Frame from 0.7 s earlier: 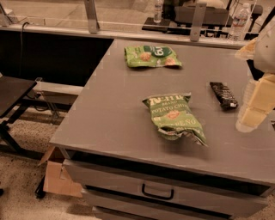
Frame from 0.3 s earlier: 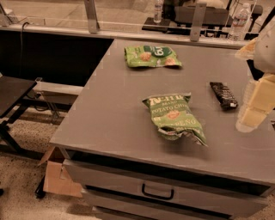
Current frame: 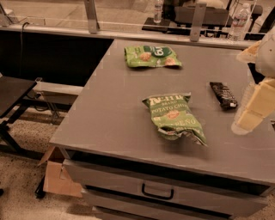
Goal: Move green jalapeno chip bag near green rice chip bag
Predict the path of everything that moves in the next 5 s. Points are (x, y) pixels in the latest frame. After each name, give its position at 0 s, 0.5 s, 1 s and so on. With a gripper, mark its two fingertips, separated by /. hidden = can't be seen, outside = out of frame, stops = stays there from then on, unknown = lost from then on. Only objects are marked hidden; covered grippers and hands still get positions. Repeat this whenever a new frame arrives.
green jalapeno chip bag: (174, 117) (174, 117) (174, 117) (174, 117) (172, 116) (170, 112) (178, 97) (204, 78) (207, 62) (198, 54) (187, 57)
robot gripper: (236, 130)/(238, 58) (216, 141)/(231, 69) (194, 147)/(219, 78) (180, 153)/(207, 88) (173, 147)/(192, 102) (170, 134)/(180, 110) (188, 108)/(192, 100) (210, 86)/(214, 79) (211, 70)/(215, 63) (201, 60)/(206, 55) (191, 61)/(195, 56)

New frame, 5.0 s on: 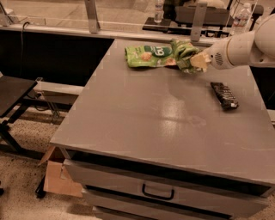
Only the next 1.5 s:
robot gripper: (191, 61)/(195, 56) (187, 64)/(191, 58) (193, 67)/(199, 60) (203, 70)/(213, 62)

